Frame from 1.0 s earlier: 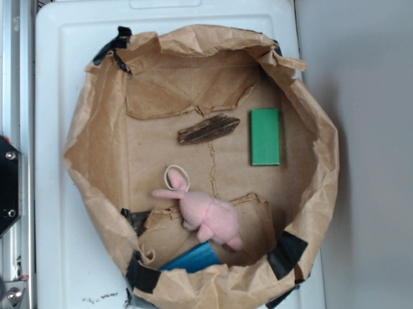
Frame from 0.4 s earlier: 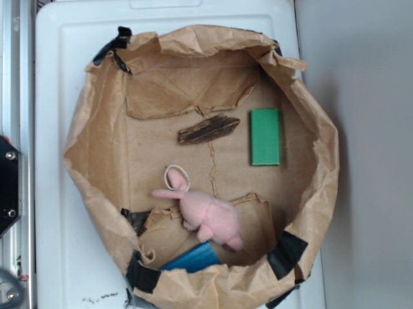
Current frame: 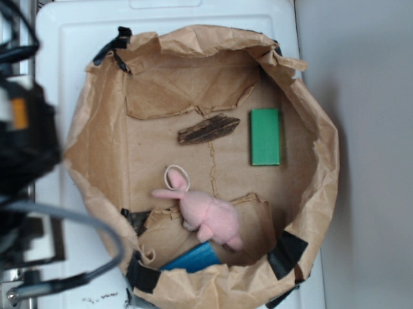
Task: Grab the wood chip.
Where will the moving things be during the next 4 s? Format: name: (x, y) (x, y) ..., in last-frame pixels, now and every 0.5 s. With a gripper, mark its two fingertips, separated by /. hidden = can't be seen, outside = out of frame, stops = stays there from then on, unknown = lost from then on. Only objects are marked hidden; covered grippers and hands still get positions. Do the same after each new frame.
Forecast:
green rectangular block: (265, 136) (265, 136) (265, 136) (265, 136) hidden (266, 136) (267, 136) (269, 136) (274, 139)
black robot gripper: (3, 158)/(45, 151) (23, 160)/(73, 151) (88, 153)/(145, 145) (198, 138)/(260, 132) (223, 138)/(284, 134) (207, 122)/(267, 114) (202, 128)/(261, 121) (197, 133)/(255, 128) (201, 138)/(257, 132)

